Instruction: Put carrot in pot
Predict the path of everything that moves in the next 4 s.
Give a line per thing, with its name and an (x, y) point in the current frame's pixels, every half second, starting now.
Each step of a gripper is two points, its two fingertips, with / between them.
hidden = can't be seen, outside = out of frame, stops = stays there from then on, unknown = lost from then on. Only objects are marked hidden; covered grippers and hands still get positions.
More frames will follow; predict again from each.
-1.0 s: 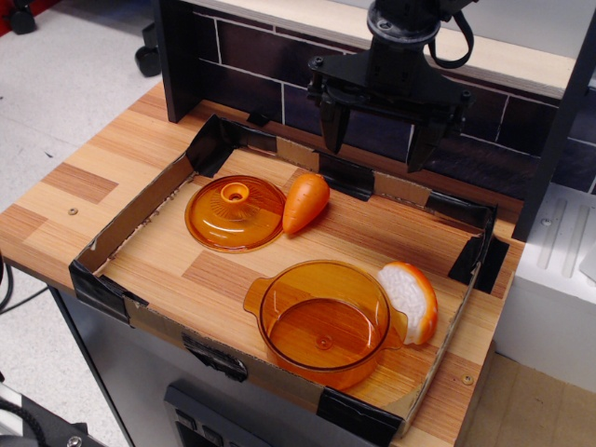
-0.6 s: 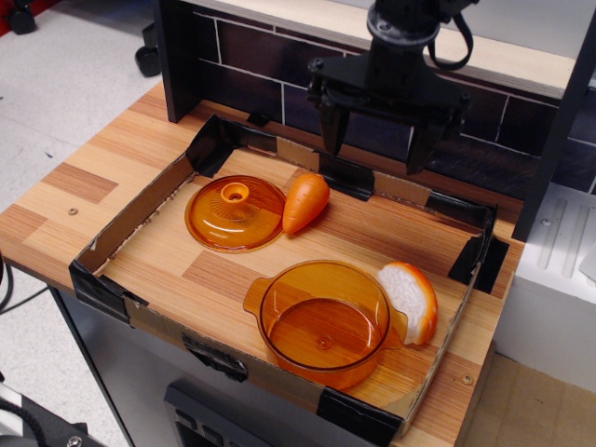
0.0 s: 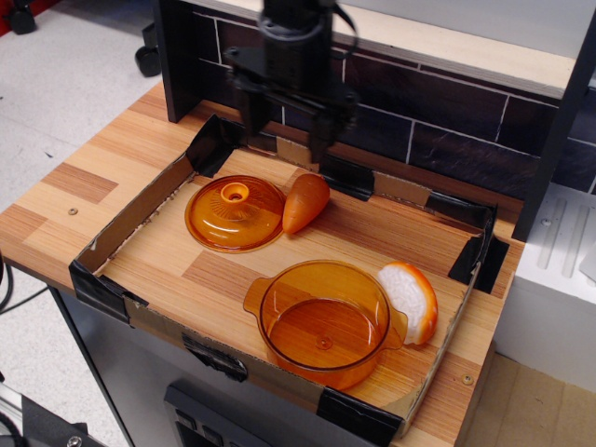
orange toy carrot: (305, 202) (305, 202) (305, 202) (306, 202) (307, 204) (325, 187) (337, 202) (341, 264) (346, 327)
black robot gripper: (253, 138)/(317, 161) (259, 149)/(319, 171) (261, 164)/(320, 185) (283, 184)/(339, 208) (292, 197)/(332, 218) (309, 180)/(354, 200) (316, 186)/(366, 211) (306, 225)/(362, 263) (297, 264)/(359, 316)

